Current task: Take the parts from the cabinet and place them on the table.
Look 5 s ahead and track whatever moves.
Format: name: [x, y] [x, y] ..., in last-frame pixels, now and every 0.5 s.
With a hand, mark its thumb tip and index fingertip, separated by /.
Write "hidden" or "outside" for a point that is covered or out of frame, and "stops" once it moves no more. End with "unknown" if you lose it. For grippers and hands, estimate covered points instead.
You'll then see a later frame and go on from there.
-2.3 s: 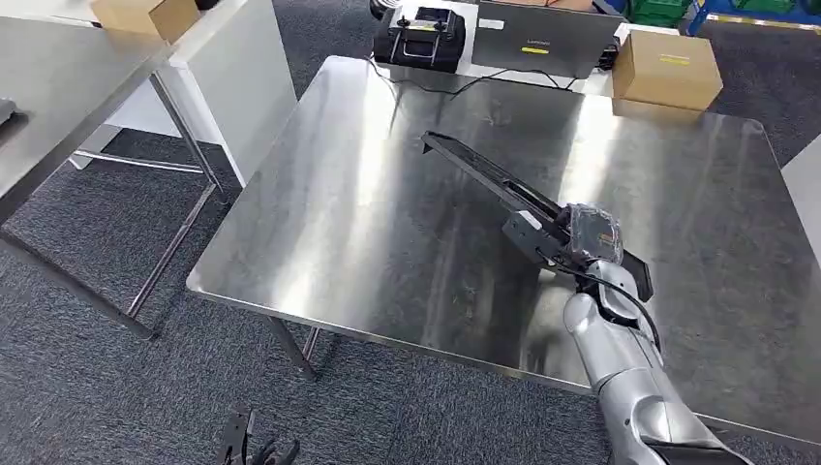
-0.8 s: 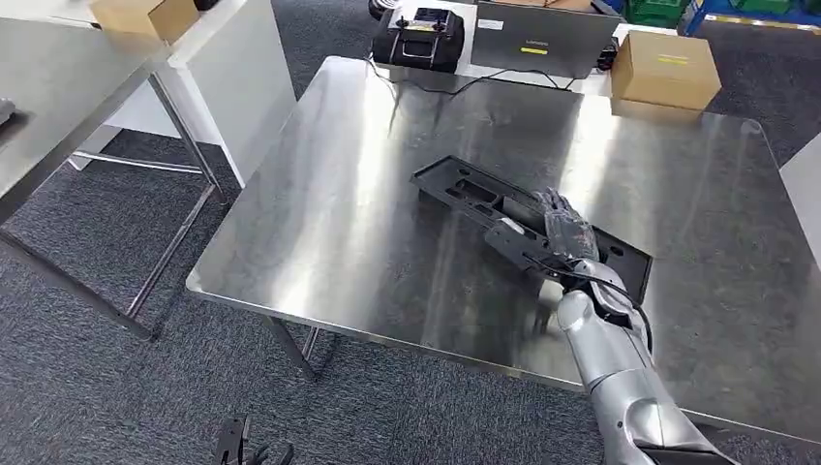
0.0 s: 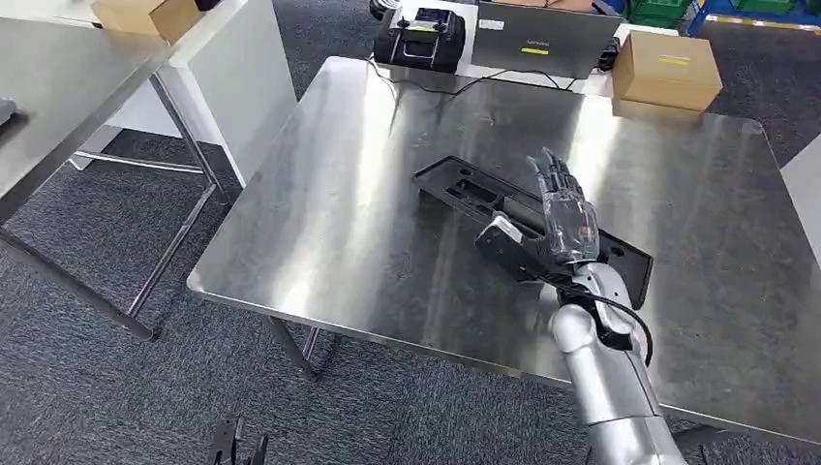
long black plastic panel: [532, 229] [530, 230] [515, 225] [507, 211] [510, 193] [515, 174] [523, 157] [530, 142] [517, 121] [519, 104] [515, 90]
right robot hand: [513, 215]/[529, 158] [516, 229]/[539, 164] [516, 238]/[545, 172] [518, 242]/[552, 178] [522, 244]/[558, 179] [523, 244]/[559, 181] [530, 261]/[566, 201] [539, 298]/[574, 246] [570, 316]/[601, 268] [606, 364]/[636, 339] outside
left robot hand: [266, 437]/[251, 453] [256, 430]/[265, 446] [255, 428]/[267, 444] [255, 425]/[267, 441] [256, 421]/[267, 438] [256, 421]/[267, 438] [253, 420]/[265, 438] [251, 424]/[264, 441] [253, 427]/[266, 444] stops

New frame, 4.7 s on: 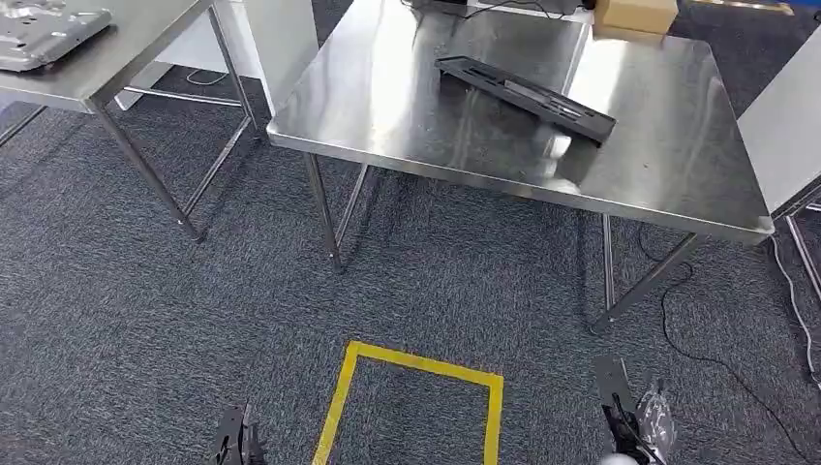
long black plastic panel: [526, 99] [508, 84] [521, 72] [519, 62] [517, 51] [499, 40] [520, 28] [567, 35] [668, 56] [756, 77] hidden
robot's left hand: [316, 420] [319, 420] [323, 416] [321, 419] [317, 421] [311, 432] [307, 435] stops
robot's right hand: [643, 358] [633, 454] outside outside outside outside outside outside stops

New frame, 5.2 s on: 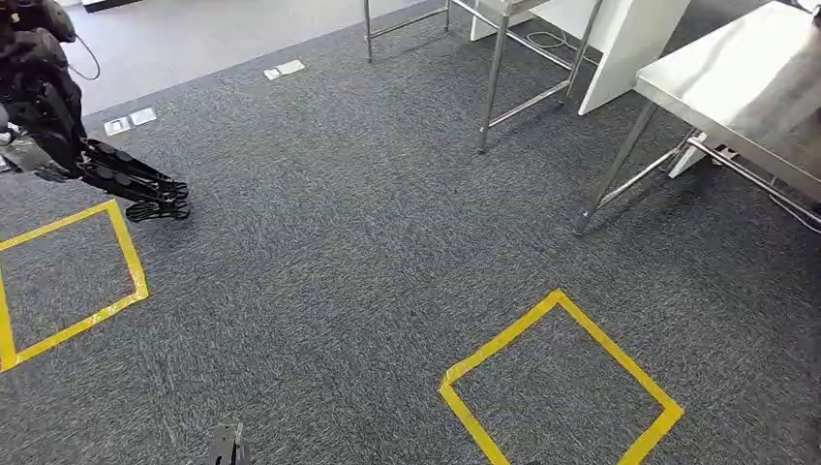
robot's left hand: [307, 440] [306, 443] [306, 443] [305, 445] [304, 443] [303, 447] [302, 448] [300, 453] stops

